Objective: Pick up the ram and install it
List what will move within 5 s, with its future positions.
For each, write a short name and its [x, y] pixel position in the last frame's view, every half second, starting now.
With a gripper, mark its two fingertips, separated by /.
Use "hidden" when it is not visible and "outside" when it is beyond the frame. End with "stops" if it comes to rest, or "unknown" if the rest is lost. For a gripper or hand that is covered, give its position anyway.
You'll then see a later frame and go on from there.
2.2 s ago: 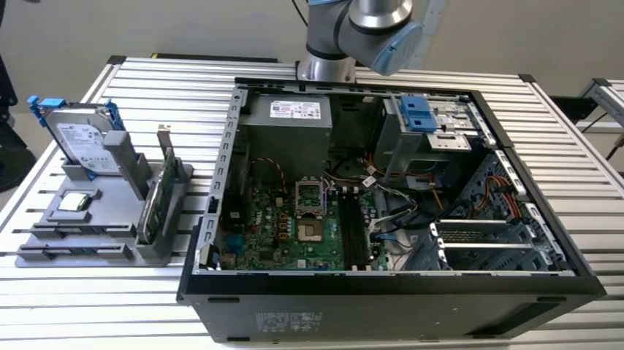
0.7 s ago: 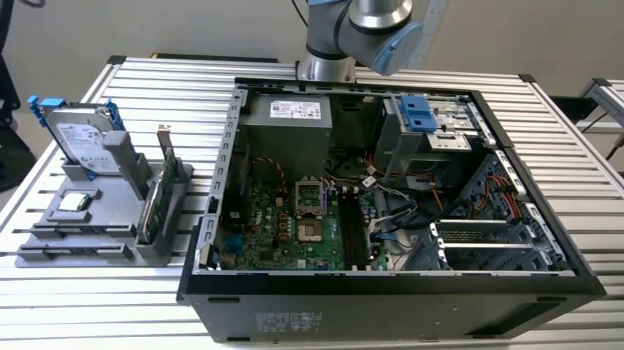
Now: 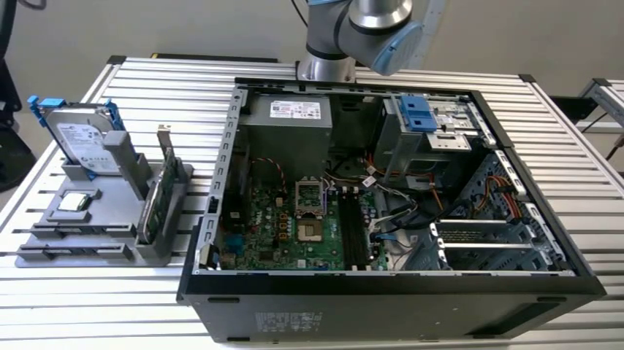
gripper: outside/[27, 132] outside/[28, 133] outside/[28, 134] outside/[29, 135] outside/[30, 136] outside/[31, 137] outside/[31, 138] outside/[32, 139] stops

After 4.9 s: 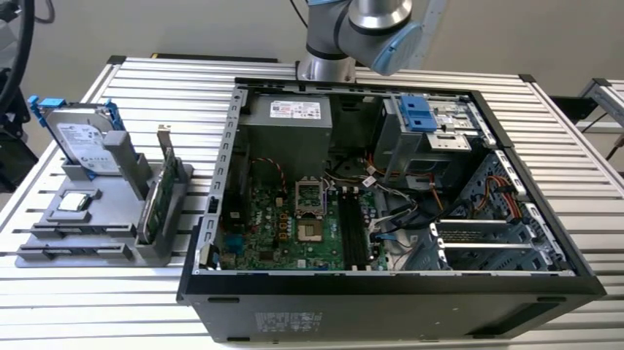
gripper: outside/[34, 142] outside/[35, 143] outside/[36, 144] outside/[37, 144] outside/[37, 145] outside/[38, 146] outside/[39, 147] outside/[40, 149] stops

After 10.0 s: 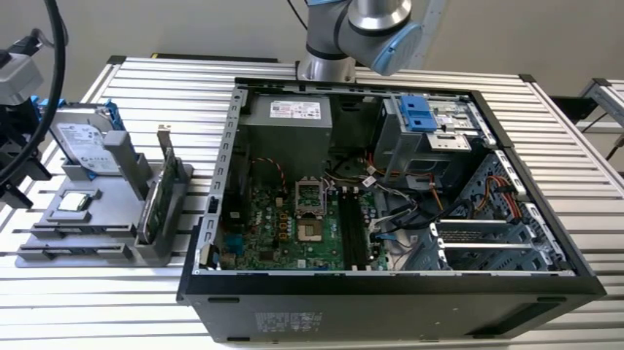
gripper: [7, 216]/[47, 159] [7, 216]/[47, 159] [8, 217]/[48, 160] [10, 218]/[49, 162] [12, 220]/[51, 164] [13, 222]/[52, 165] stops

